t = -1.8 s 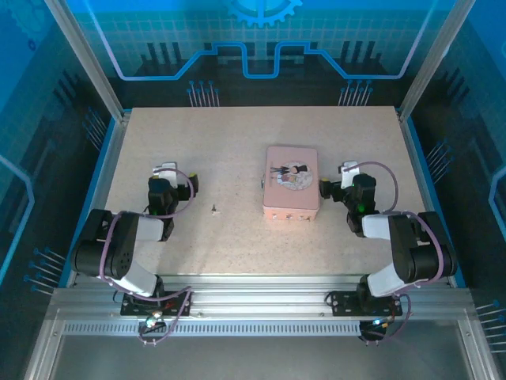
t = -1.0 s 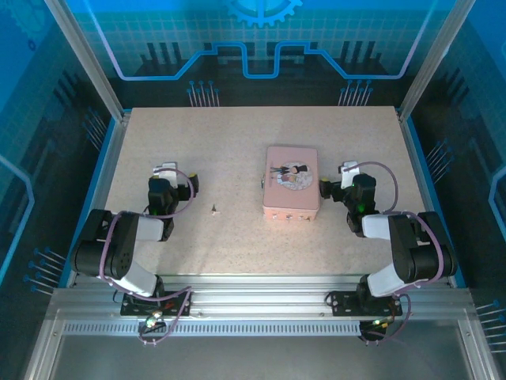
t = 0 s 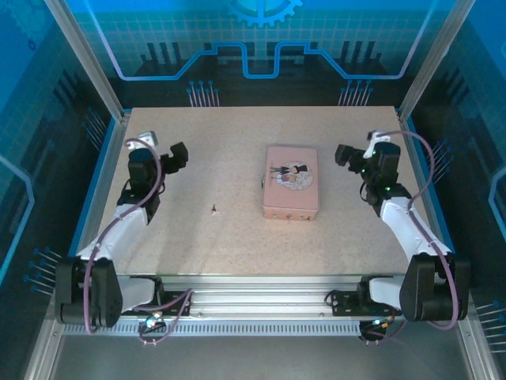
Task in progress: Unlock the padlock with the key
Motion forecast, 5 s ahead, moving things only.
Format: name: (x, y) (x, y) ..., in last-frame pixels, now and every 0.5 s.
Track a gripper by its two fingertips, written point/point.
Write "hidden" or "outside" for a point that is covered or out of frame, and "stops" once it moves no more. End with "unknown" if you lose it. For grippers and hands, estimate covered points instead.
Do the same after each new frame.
pink tin box: (291, 182) (291, 182) (291, 182) (289, 183) (285, 185) (284, 185) (284, 185) (283, 187) (276, 187) (272, 180) (270, 176)
small blue padlock: (263, 184) (263, 184) (263, 184) (263, 184) hidden hidden hidden (262, 204) (267, 210) (270, 206) (271, 201)
robot's left gripper: (152, 153)/(179, 145) (206, 171)/(222, 165) (249, 195)/(263, 191) (262, 203)/(275, 201) (274, 212)/(287, 209) (246, 191)/(262, 188) (235, 154)/(257, 150) (248, 163)/(265, 159) (238, 182)/(254, 177) (234, 190)/(250, 183) (233, 187)/(251, 180)
robot's right gripper: (343, 147)/(370, 154) (329, 155)/(347, 168) (306, 153)/(324, 164) (291, 153)/(309, 161) (274, 151)/(295, 156) (294, 152)/(318, 159) (304, 195)/(328, 205) (298, 201)/(320, 212) (291, 184)/(312, 194) (282, 165)/(303, 172) (282, 162)/(303, 169)

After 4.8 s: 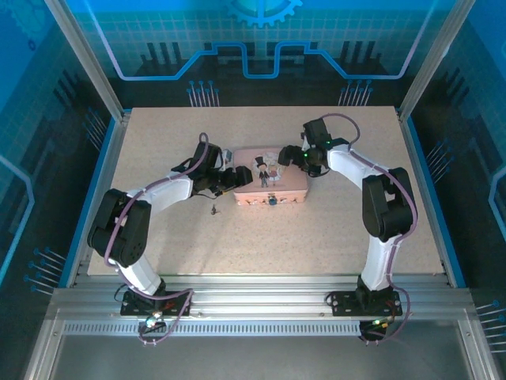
small metal key: (214, 210) (214, 210) (214, 210) (214, 210) (214, 210) (215, 206) (217, 201) (217, 194) hidden (265, 180) (267, 181)
robot's left gripper: (234, 187)/(251, 180) (231, 183)/(250, 176) (208, 186)/(231, 176) (202, 208)/(217, 201) (208, 211)/(219, 208) (211, 211)/(216, 210) (214, 209)/(214, 209) (224, 183)/(224, 183) (247, 179)/(247, 179) (264, 181)/(264, 181) (270, 184)/(270, 184)
robot's right gripper: (282, 161)/(303, 168) (282, 162)/(304, 169) (293, 159)/(316, 165) (281, 197)/(301, 194) (260, 218)/(279, 211) (260, 218)/(280, 211) (262, 217)/(282, 210) (271, 204)/(290, 201) (269, 188)/(280, 187) (271, 189)/(279, 184) (270, 188)/(276, 181)

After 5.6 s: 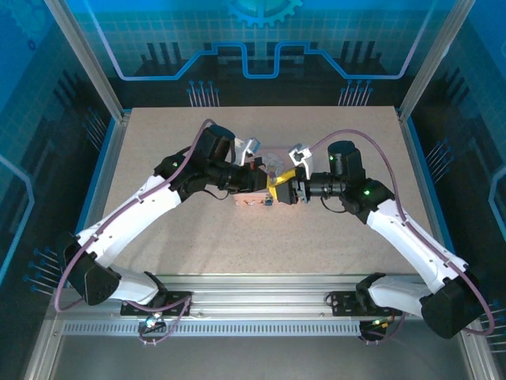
robot's left gripper: (270, 184)/(270, 184) (274, 183)/(274, 183) (275, 184)/(276, 184) (276, 185)/(276, 185) (276, 187)/(276, 187) (271, 186)/(279, 185) (255, 184)/(264, 183) (262, 184)/(269, 183) (268, 184)/(274, 184) (270, 183)/(273, 184) (272, 180)/(274, 181)
robot's right gripper: (270, 189)/(276, 182) (273, 194)/(280, 185) (272, 192)/(277, 186) (273, 193)/(278, 186) (275, 192)/(276, 191) (274, 192)/(274, 191) (274, 185)/(274, 184) (278, 175)/(278, 175) (278, 172)/(278, 172) (276, 174)/(277, 173) (274, 174)/(274, 174)

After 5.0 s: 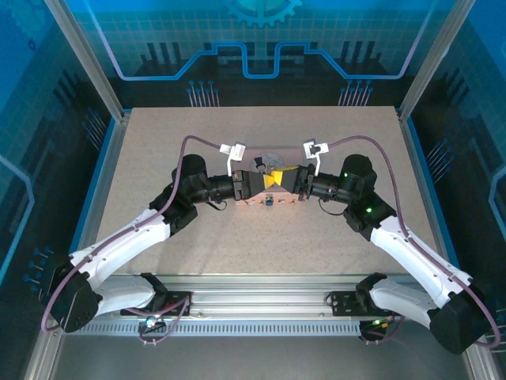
small metal key: (271, 177) (271, 177) (271, 179) (273, 182) (275, 195) (276, 202) (276, 202) (276, 202) (275, 198) (273, 188) (271, 177)
robot's left gripper: (272, 180)/(274, 181) (272, 181)/(273, 181) (272, 183)/(272, 183) (270, 185)/(270, 185) (269, 197)/(269, 197) (271, 206)/(272, 206) (272, 206)/(272, 206) (270, 206)/(271, 206) (250, 190)/(259, 190) (256, 182)/(263, 179) (267, 177)/(270, 175)
robot's right gripper: (274, 174)/(274, 173) (275, 174)/(275, 173) (275, 175)/(275, 175) (283, 181)/(289, 178) (291, 190)/(298, 188) (282, 195)/(285, 192) (277, 199)/(277, 196) (277, 199)/(277, 199) (281, 195)/(281, 194) (278, 179)/(278, 179) (275, 173)/(275, 173)

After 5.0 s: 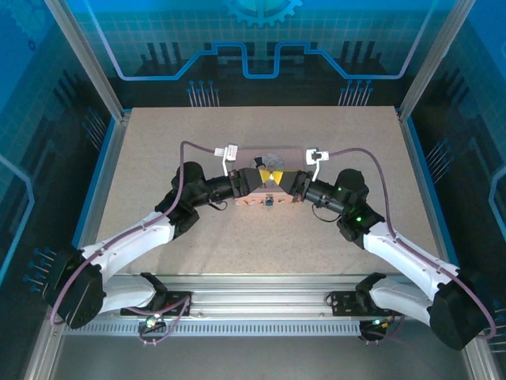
small metal key: (271, 177) (270, 177) (273, 178) (274, 193) (275, 195) (275, 196) (274, 196) (283, 191) (294, 184) (293, 155) hidden
robot's left gripper: (267, 177)/(270, 175) (268, 176)/(268, 176) (269, 177)/(269, 177) (269, 192)/(269, 192) (271, 193)/(271, 193) (272, 192)/(272, 192) (271, 193)/(271, 193) (270, 193)/(274, 193) (248, 199)/(265, 199) (250, 217)/(270, 220) (258, 210)/(278, 214)
robot's right gripper: (275, 173)/(275, 173) (277, 172)/(277, 172) (286, 182)/(293, 180) (303, 186)/(311, 187) (283, 194)/(285, 192) (277, 196)/(278, 194) (278, 195)/(278, 195) (278, 196)/(278, 196) (299, 183)/(299, 183) (295, 153)/(296, 153) (287, 130)/(288, 130)

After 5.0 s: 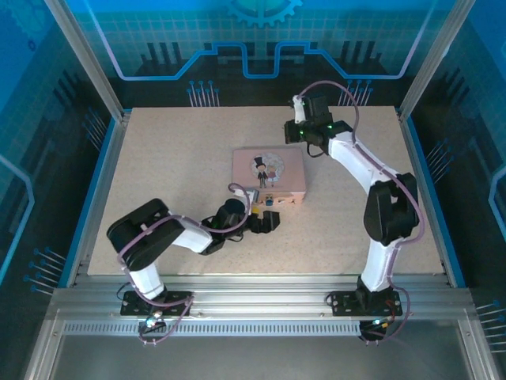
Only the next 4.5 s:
pink tin box: (269, 176) (271, 175) (272, 174) (272, 175) (272, 176) (274, 174) (276, 175) stops
small blue padlock: (269, 202) (272, 201) (276, 200) (276, 200) (274, 201) (274, 199) (277, 200) stops
robot's left gripper: (258, 210)/(278, 215) (265, 202)/(285, 208) (273, 202)/(289, 209) (276, 203)/(286, 206) (270, 203)/(284, 207) (271, 201)/(285, 204) (278, 203)/(286, 206) (284, 204)/(293, 207) (281, 205)/(287, 206) (281, 203)/(283, 203)
robot's right gripper: (287, 130)/(288, 130) (285, 133)/(286, 133) (283, 144)/(283, 144) (283, 146)/(283, 145) (282, 146)/(283, 146) (283, 145)/(284, 145) (280, 147)/(281, 147) stops

